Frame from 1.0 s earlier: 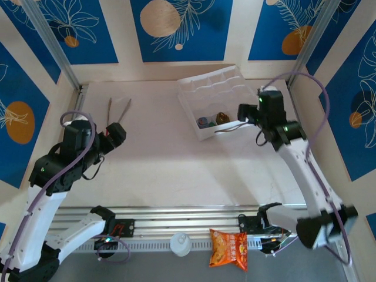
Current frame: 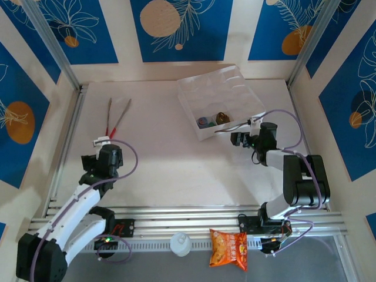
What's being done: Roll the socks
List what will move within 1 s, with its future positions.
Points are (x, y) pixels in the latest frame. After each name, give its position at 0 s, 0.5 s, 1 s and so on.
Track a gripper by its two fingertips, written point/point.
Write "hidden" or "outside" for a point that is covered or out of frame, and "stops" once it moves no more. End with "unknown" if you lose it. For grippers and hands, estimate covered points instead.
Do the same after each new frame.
robot's left gripper: (89, 156)/(112, 152) (96, 148)/(117, 144) (105, 139)/(126, 138)

